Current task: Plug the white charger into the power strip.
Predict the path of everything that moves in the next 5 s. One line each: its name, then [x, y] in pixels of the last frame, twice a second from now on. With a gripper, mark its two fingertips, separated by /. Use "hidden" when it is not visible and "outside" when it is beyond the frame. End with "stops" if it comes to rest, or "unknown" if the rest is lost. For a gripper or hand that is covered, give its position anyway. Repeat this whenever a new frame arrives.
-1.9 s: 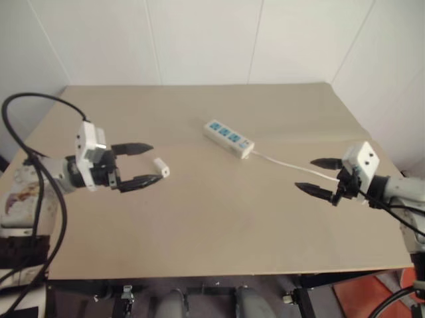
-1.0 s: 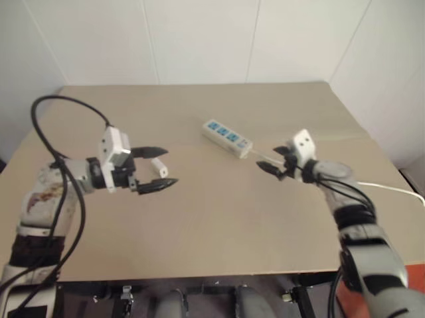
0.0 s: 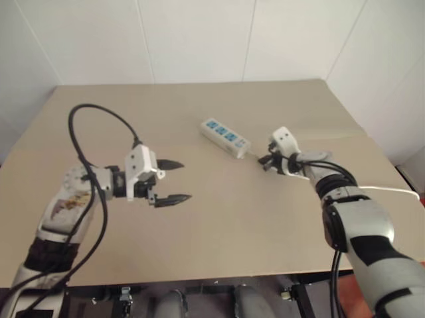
white power strip: [226, 138] [235, 162] [234, 164] [234, 164] [234, 165] [231, 168] [231, 182] [231, 195] [207, 222] [202, 223] [198, 225]
left gripper: [193, 196]/[185, 166] [191, 195]/[184, 165] [195, 193]/[189, 163] [196, 194]/[190, 165] [194, 200]/[188, 171] [192, 196]/[187, 166] [185, 181]/[182, 150] [178, 165]/[178, 133] [153, 174]/[170, 149] [155, 178]/[172, 154] [156, 182]/[175, 159]
right gripper: [258, 160]/[263, 157] [269, 193]/[272, 189] [254, 193]/[273, 180] [238, 171]/[261, 163] [235, 177]/[256, 168] [232, 184]/[253, 173] [239, 197]/[256, 182] [246, 211]/[259, 192] [231, 232]/[235, 206] [227, 235]/[231, 209] [222, 237]/[226, 211]

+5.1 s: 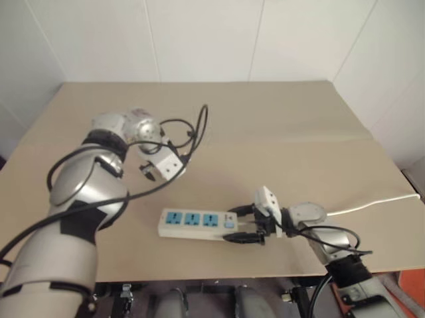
white charger: hidden hidden hidden hidden [189, 151] [201, 145] [205, 192] [203, 211] [204, 211] [207, 209] [211, 216]
left gripper: [156, 182]/[175, 159] [154, 183]/[173, 160] [152, 184]/[172, 160] [159, 176]/[169, 166] [188, 155]/[192, 144] [210, 148]/[207, 133] [213, 193]/[210, 179] [211, 213]/[209, 200] [212, 214]/[210, 201] [215, 211]/[213, 199] [218, 218]/[217, 205]

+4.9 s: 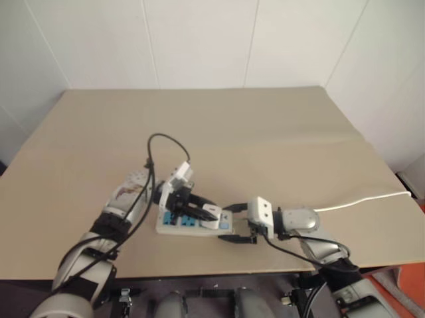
white power strip: [195, 222] [194, 222] [193, 222] [193, 223] [194, 222] [196, 220] [196, 220] [193, 223] [191, 223] [195, 215] [201, 211]
white charger: [211, 217] [211, 213] [209, 214] [206, 215] [205, 216] [205, 217] [206, 219] [204, 220] [202, 221] [207, 211] [212, 208]
left gripper: [218, 219]/[217, 206] [218, 215]/[216, 202] [216, 216]/[214, 203] [213, 217]/[212, 204] [211, 219]/[210, 206] [212, 223]/[212, 209] [209, 226]/[211, 210] [199, 232]/[204, 207] [184, 231]/[191, 201] [163, 203]/[167, 172] [151, 213]/[155, 181]
right gripper: [217, 237]/[222, 209] [216, 237]/[221, 209] [216, 237]/[220, 209] [216, 237]/[219, 209] [216, 236]/[220, 208] [217, 234]/[222, 208] [217, 235]/[222, 208] [215, 236]/[219, 209] [214, 236]/[217, 209] [226, 228]/[230, 199] [266, 221]/[266, 189]

